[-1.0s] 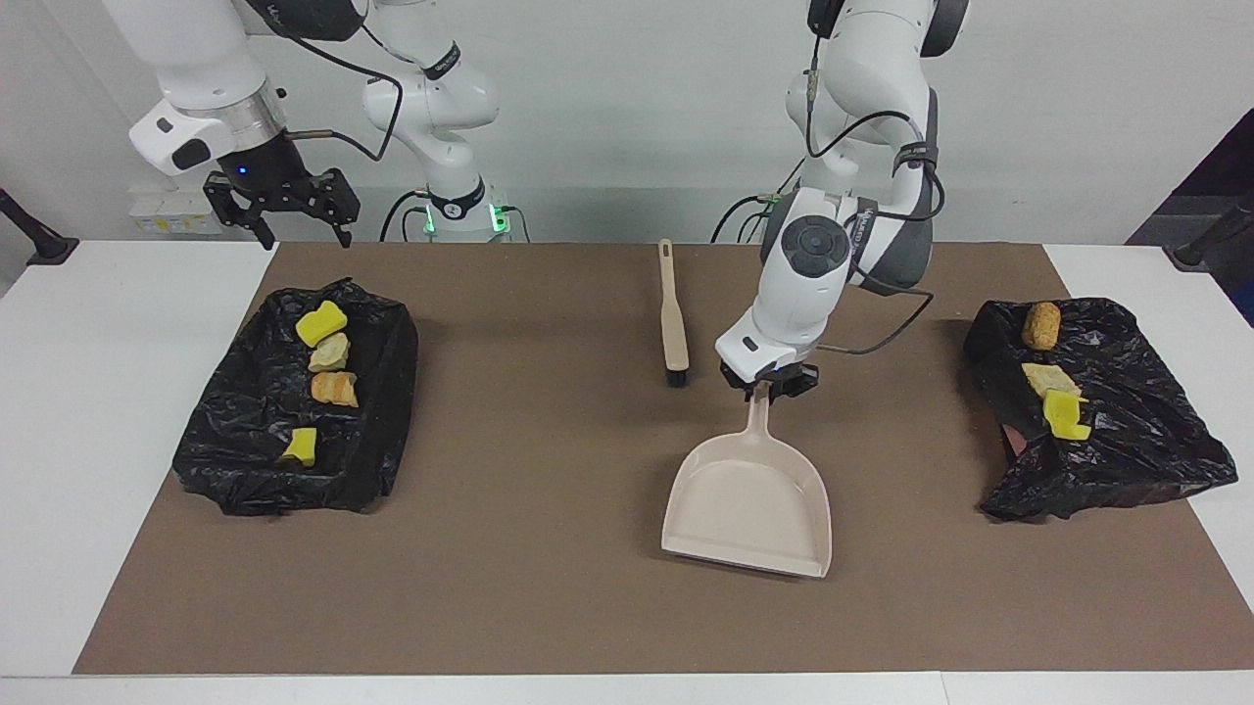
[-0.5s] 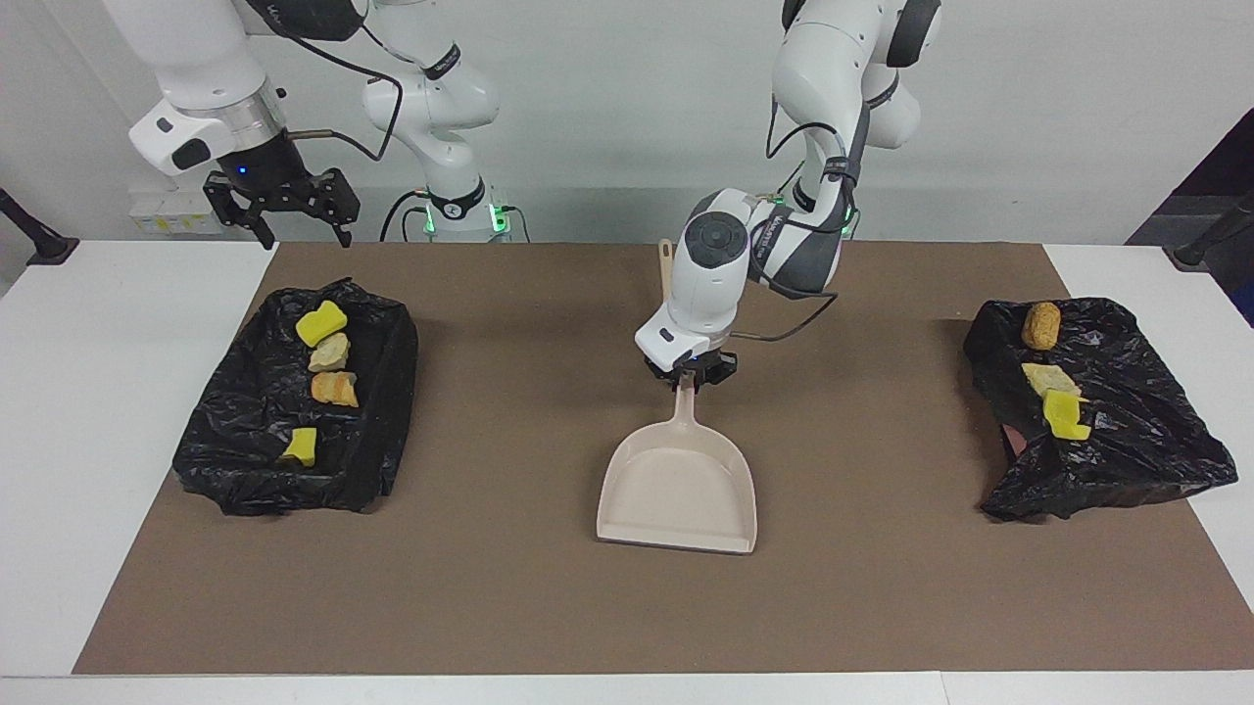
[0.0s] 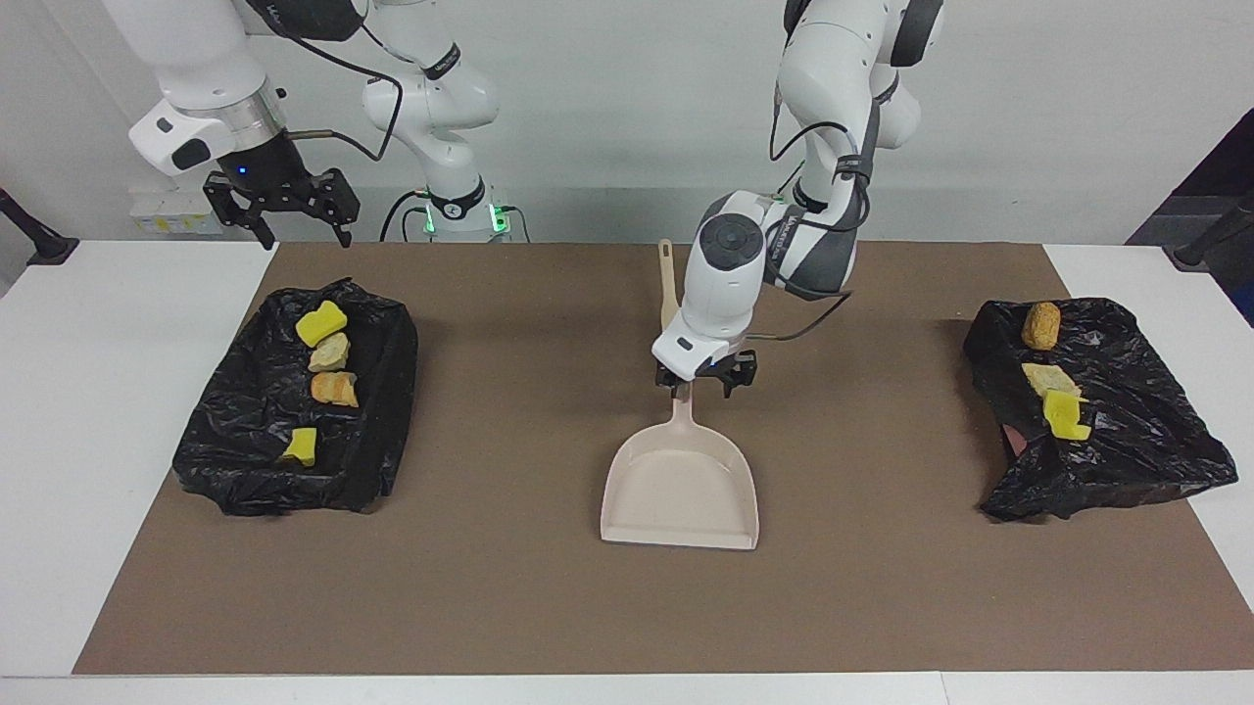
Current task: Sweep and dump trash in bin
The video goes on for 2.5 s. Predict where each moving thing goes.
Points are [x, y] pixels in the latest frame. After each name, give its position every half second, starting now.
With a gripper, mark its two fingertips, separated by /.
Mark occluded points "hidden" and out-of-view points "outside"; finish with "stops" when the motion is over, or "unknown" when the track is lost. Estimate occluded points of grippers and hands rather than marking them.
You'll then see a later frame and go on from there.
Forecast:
robot's left gripper: [679, 395]/[729, 395] [786, 407]/[845, 402] [906, 399]/[968, 396] [1009, 361]/[1070, 360] [966, 331]/[1030, 333] [968, 291]/[1033, 293]

